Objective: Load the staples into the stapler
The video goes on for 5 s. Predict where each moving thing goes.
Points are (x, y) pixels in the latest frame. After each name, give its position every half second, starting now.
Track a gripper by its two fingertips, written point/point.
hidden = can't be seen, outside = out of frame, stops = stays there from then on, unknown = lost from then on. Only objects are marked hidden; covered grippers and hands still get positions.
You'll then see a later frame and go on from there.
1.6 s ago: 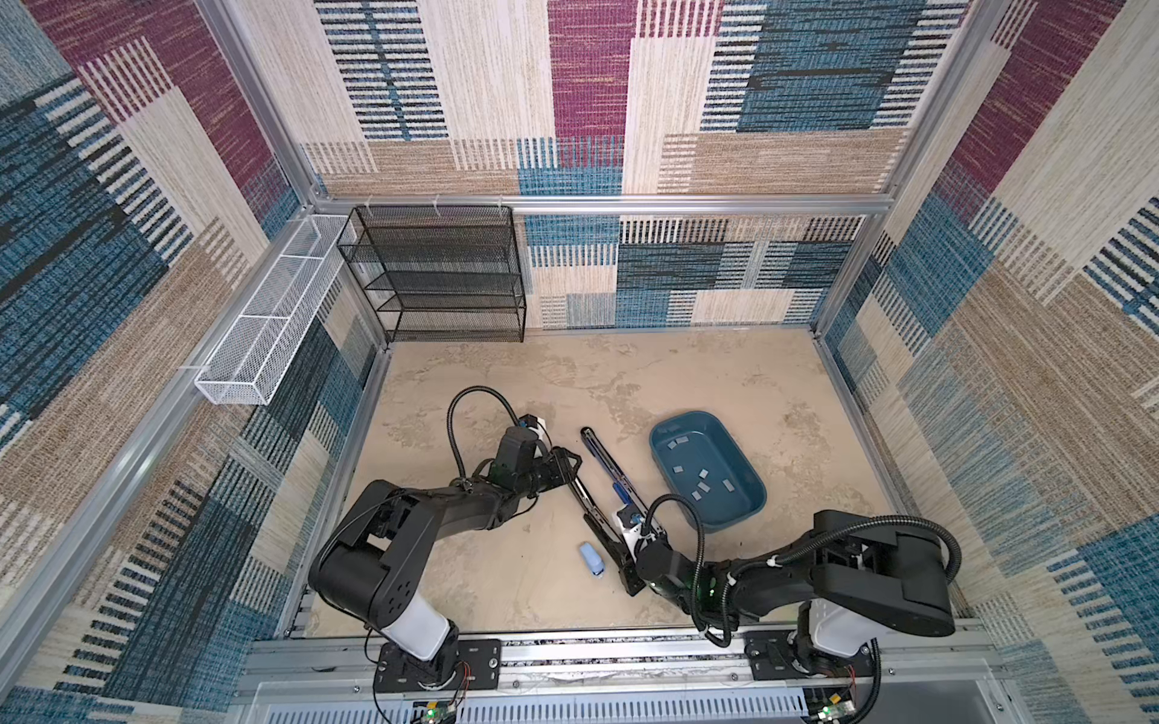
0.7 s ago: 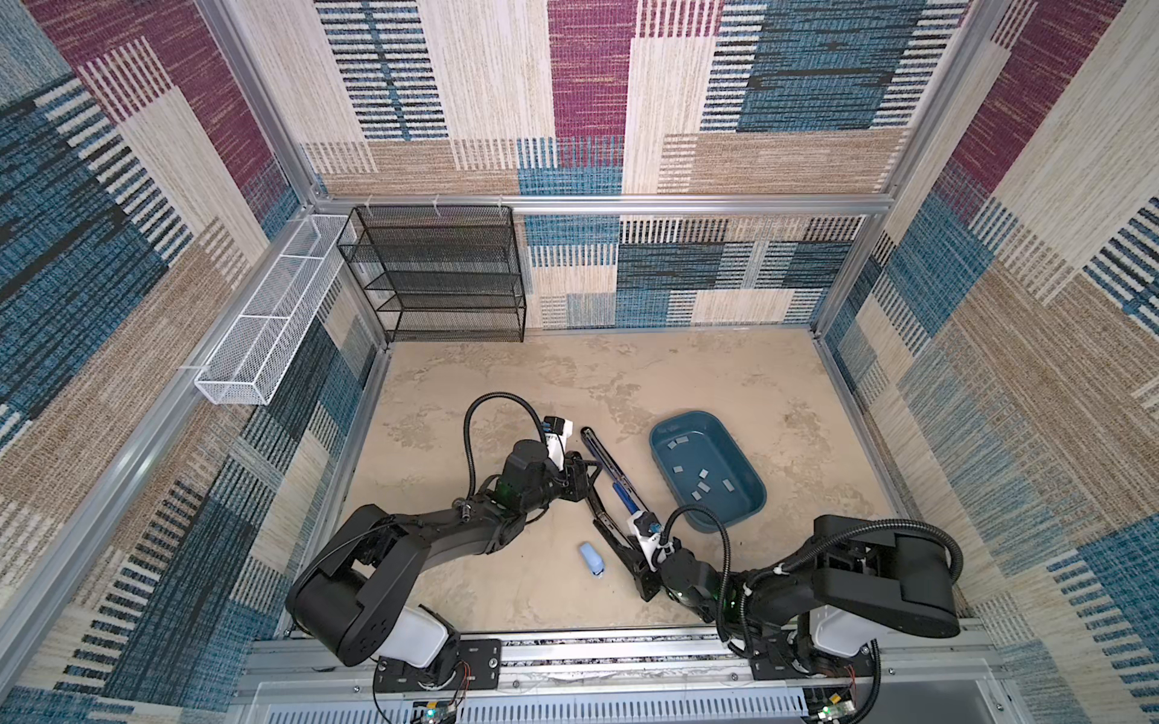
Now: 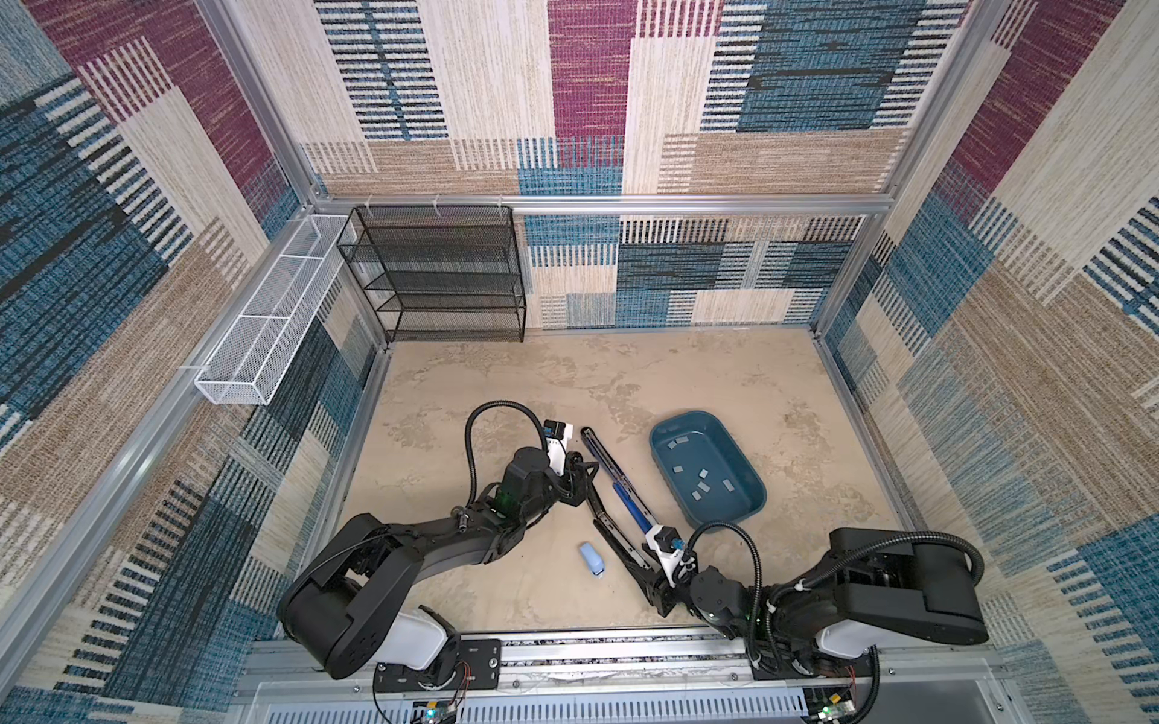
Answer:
black stapler: (618, 538) (618, 539) (619, 540) (619, 541) (624, 545) (628, 549) stops
robot's left gripper: (578, 460)/(598, 465) (578, 460)/(598, 465) (581, 460)/(601, 466) (599, 474)/(615, 484) (611, 486)/(626, 500) (613, 496)/(637, 520) (612, 502)/(644, 539) (607, 506)/(639, 546) (604, 498)/(636, 538) (601, 490)/(636, 528) (601, 492)/(636, 528)

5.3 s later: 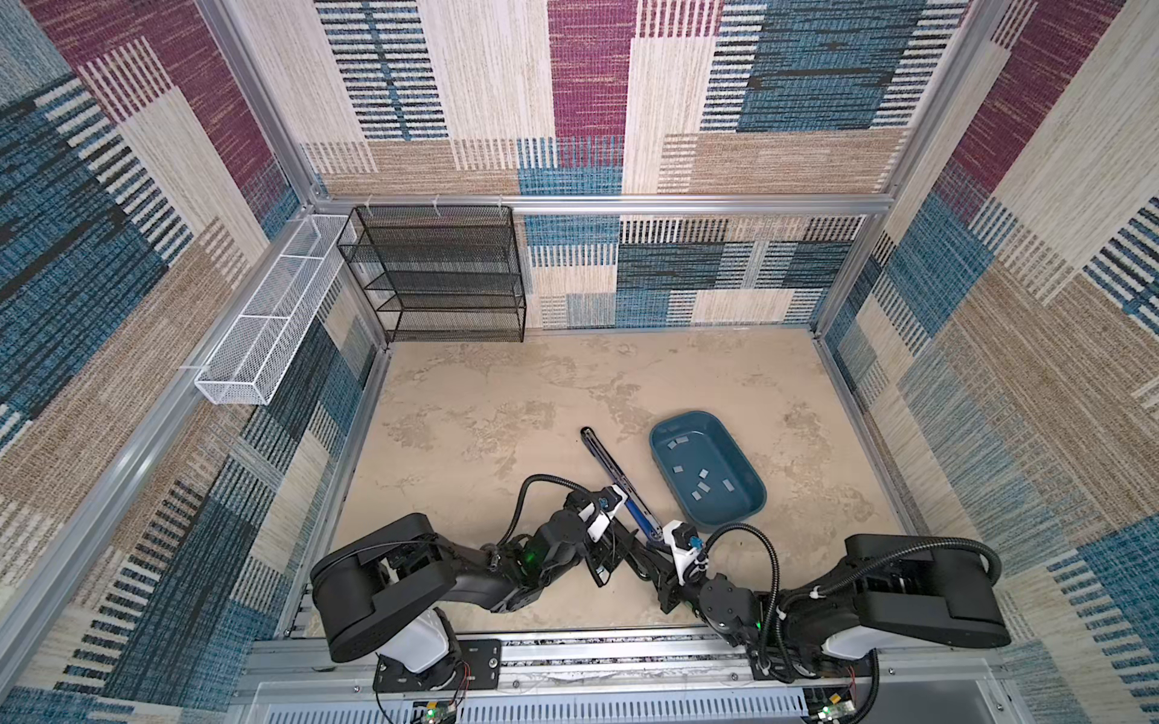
black stapler: (636, 552) (635, 553) (628, 551) (600, 533) (588, 526) stops
blue stapler: (623, 487) (623, 487) (623, 487) (623, 487) (623, 487) (623, 487) (623, 487) (623, 487) (620, 487) (611, 487) (592, 489)
robot's left gripper: (601, 495)/(636, 531) (600, 492)/(635, 528) (571, 472)/(615, 499) (510, 473)/(558, 480) (504, 479)/(551, 482) (508, 481)/(555, 483) (524, 481)/(568, 486) (532, 483)/(576, 489) (541, 478)/(584, 482) (542, 471)/(584, 469) (547, 477)/(585, 467)
robot's right gripper: (640, 552)/(647, 547) (631, 555)/(644, 545) (627, 562)/(643, 550) (599, 546)/(612, 538) (587, 541)/(602, 534) (595, 529)/(624, 518) (640, 525)/(666, 517) (643, 532)/(665, 525) (637, 526)/(652, 521) (628, 523)/(635, 520) (610, 524)/(617, 521)

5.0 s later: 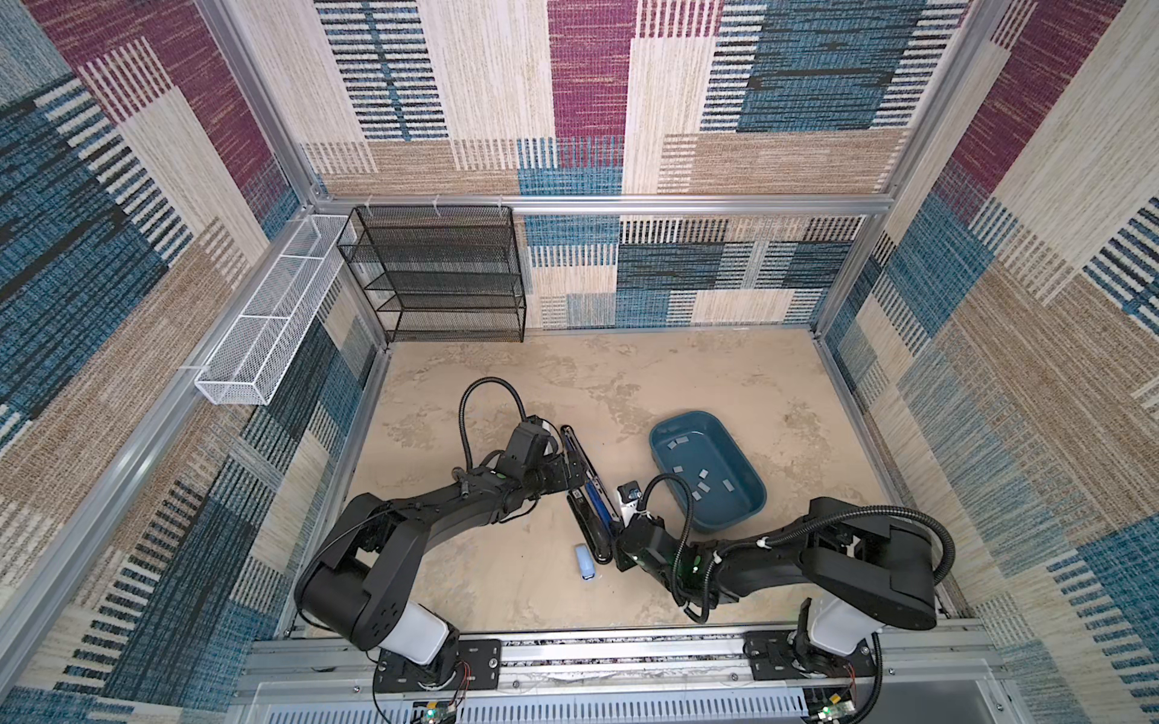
blue stapler: (592, 489) (590, 491) (590, 492) (592, 494) (595, 496) (599, 500) (606, 509) (614, 516) (620, 522) stops
robot's left gripper: (547, 477)/(585, 467) (559, 460)/(593, 446) (565, 448)/(597, 433) (560, 441)/(584, 427) (568, 434)/(588, 425) (586, 439)/(601, 438) (597, 444)/(613, 449) (608, 459)/(624, 471) (620, 469)/(635, 484) stops
robot's right gripper: (610, 524)/(617, 521) (605, 525)/(611, 522) (609, 531)/(615, 528) (611, 532)/(617, 528) (613, 531)/(619, 528) (615, 532)/(620, 528) (619, 534)/(625, 530) (624, 538)/(630, 534) (629, 541)/(635, 535) (629, 544)/(640, 535) (634, 554)/(646, 543)

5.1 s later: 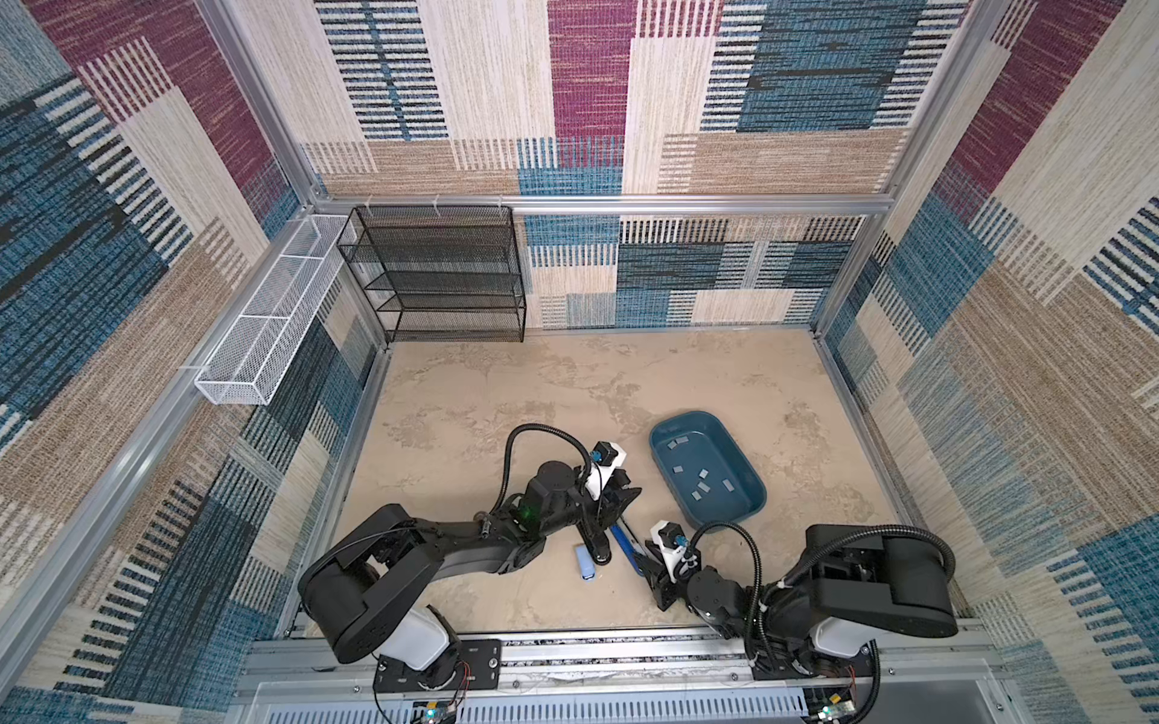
robot's left gripper: (625, 474)/(640, 491) (625, 476)/(641, 494) (629, 486)/(651, 518) (628, 497)/(654, 539) (626, 500)/(651, 544) (623, 489)/(650, 534) (617, 483)/(647, 522) (616, 485)/(647, 523) (615, 489)/(646, 526) (614, 485)/(646, 522) (581, 441)/(625, 472)
robot's right gripper: (634, 554)/(645, 545) (639, 553)/(645, 548) (639, 553)/(645, 548) (641, 553)/(646, 548) (641, 552)/(648, 547) (635, 554)/(655, 539) (646, 543)/(659, 533) (649, 548)/(658, 542) (649, 545)/(656, 541) (640, 543)/(652, 537) (617, 521)/(657, 506)

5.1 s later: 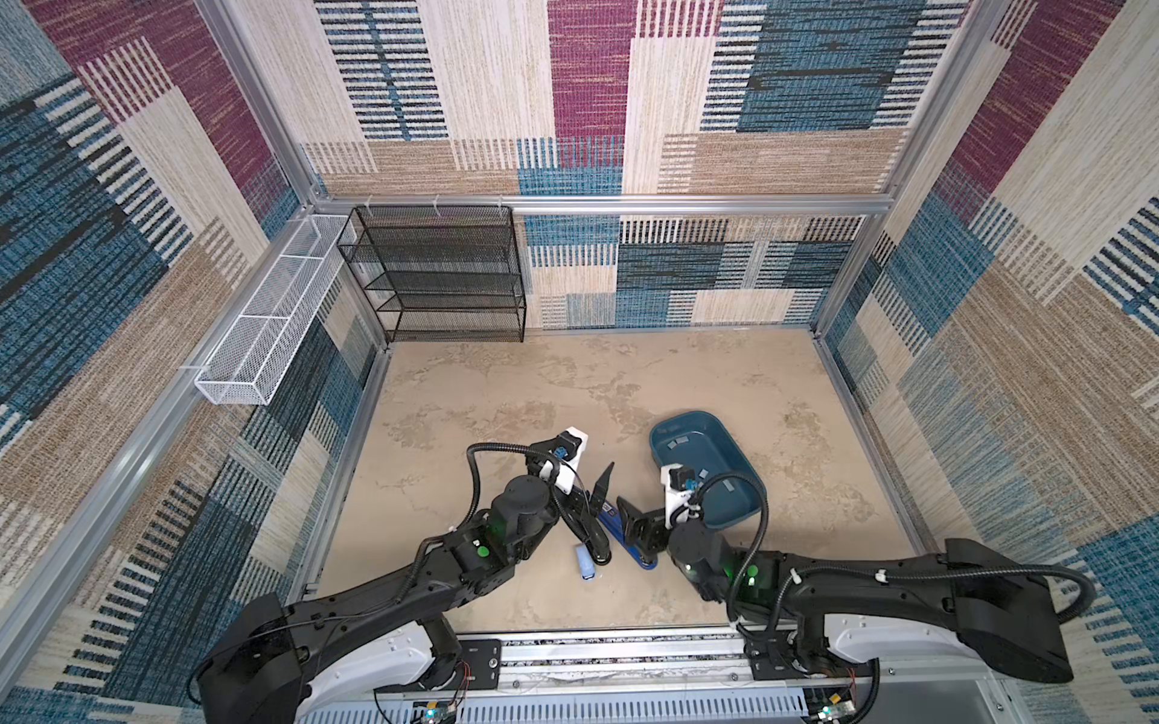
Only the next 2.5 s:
robot's left gripper: (562, 436)/(609, 462) (460, 434)/(515, 434) (424, 464)/(473, 458) (440, 436)/(485, 438) (426, 445)/(472, 440) (431, 440)/(476, 436)
robot's right gripper: (620, 496)/(665, 486) (713, 408)/(759, 422) (784, 438)/(831, 459) (768, 414)/(815, 428) (757, 420)/(804, 427) (755, 418)/(802, 423)

